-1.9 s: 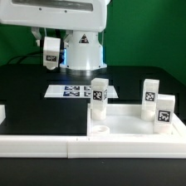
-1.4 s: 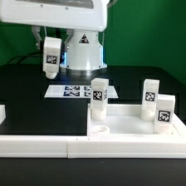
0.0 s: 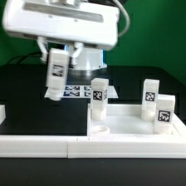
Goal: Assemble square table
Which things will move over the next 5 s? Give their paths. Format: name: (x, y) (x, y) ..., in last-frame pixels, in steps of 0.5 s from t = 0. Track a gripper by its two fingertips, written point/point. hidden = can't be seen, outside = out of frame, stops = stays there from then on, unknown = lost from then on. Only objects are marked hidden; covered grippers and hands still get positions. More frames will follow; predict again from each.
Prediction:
white table leg: (57, 74) (109, 83) (102, 87) (100, 93) (98, 99) (99, 103) (101, 107) (103, 110) (104, 112) stops
gripper: (50, 64)/(66, 66) (98, 75)/(115, 76) (94, 78)/(110, 80) (58, 80)/(75, 81) (86, 89)/(102, 89) (95, 97)/(111, 97) (96, 104)/(112, 104) (90, 104)/(119, 105) (87, 104)/(122, 105) (85, 104)/(121, 104) (90, 104)/(127, 102)

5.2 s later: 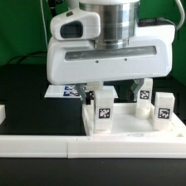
gripper: (90, 103)/(127, 99) (91, 108)/(123, 106) (96, 107)/(113, 107) (95, 104)/(108, 109) (98, 103)/(102, 110) (99, 101)/(101, 112) (97, 100)/(122, 112) (84, 107)/(120, 113) (95, 109)/(110, 112) (95, 107)/(105, 113) (102, 105)/(98, 111)

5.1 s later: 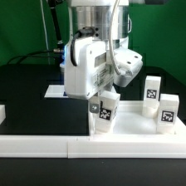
gripper: (103, 105)/(98, 110) (103, 101)/(113, 112) (92, 103)/(118, 113) (94, 108)/(114, 113) (98, 108)/(108, 113) (107, 108)/(101, 113) (110, 106)/(103, 117) (103, 107)/(116, 118) (90, 110)/(120, 117) (97, 111)/(107, 116) (101, 110)/(99, 115)

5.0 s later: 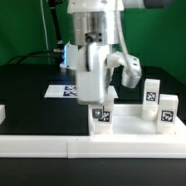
gripper: (101, 110)/(99, 115) (110, 108)/(95, 117) (105, 107)/(108, 119) (92, 110)/(120, 117) (96, 112)/(110, 117) (99, 112)/(103, 117) (103, 111)/(99, 116) (104, 110)/(97, 116) (107, 106)/(93, 117) (108, 83)/(92, 91) (108, 85)/(92, 92)

